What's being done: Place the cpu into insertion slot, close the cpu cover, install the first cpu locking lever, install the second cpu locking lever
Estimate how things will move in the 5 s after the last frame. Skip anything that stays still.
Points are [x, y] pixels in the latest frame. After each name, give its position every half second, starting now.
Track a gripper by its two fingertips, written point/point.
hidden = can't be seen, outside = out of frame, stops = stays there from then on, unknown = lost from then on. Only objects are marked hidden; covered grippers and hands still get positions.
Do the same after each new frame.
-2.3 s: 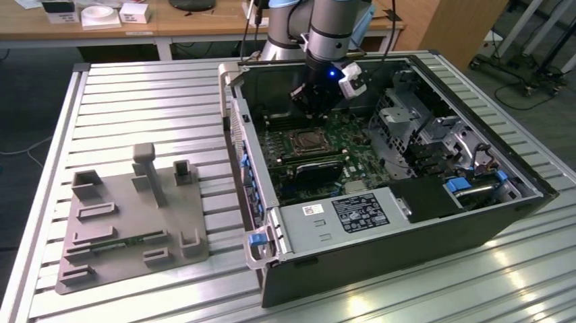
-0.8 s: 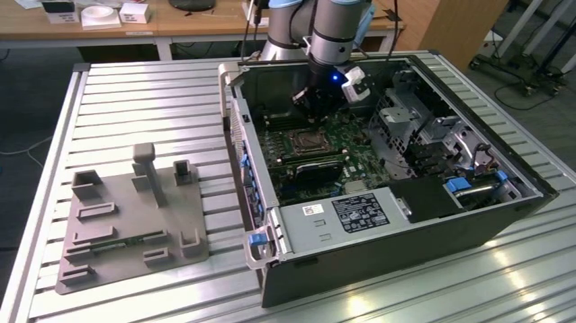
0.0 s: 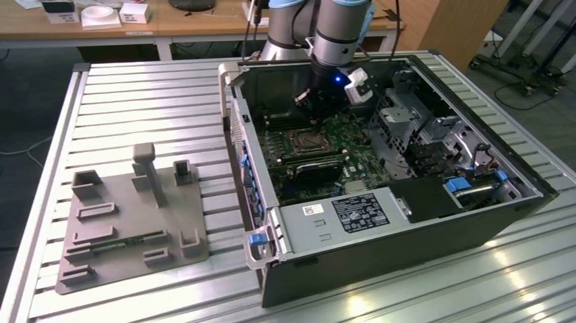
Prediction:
gripper: [316, 131]/[316, 131] [317, 130]/[317, 130] [318, 130]/[317, 130] [318, 127]/[318, 127] [319, 128]/[319, 128] [321, 131]/[320, 132] [322, 135]/[322, 135] [323, 137]/[323, 137] stops

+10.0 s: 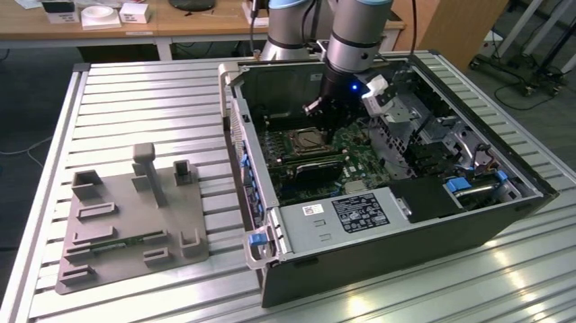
metal cpu locking lever: [328, 141] [324, 141] [321, 142] [318, 143] [316, 145] [315, 146] stops
gripper: [326, 142]/[326, 142] [321, 143]/[321, 143] [316, 144]/[316, 145] [311, 145]/[311, 145] [308, 146]/[307, 146] [304, 148]/[304, 148] [303, 150]/[303, 150] stops

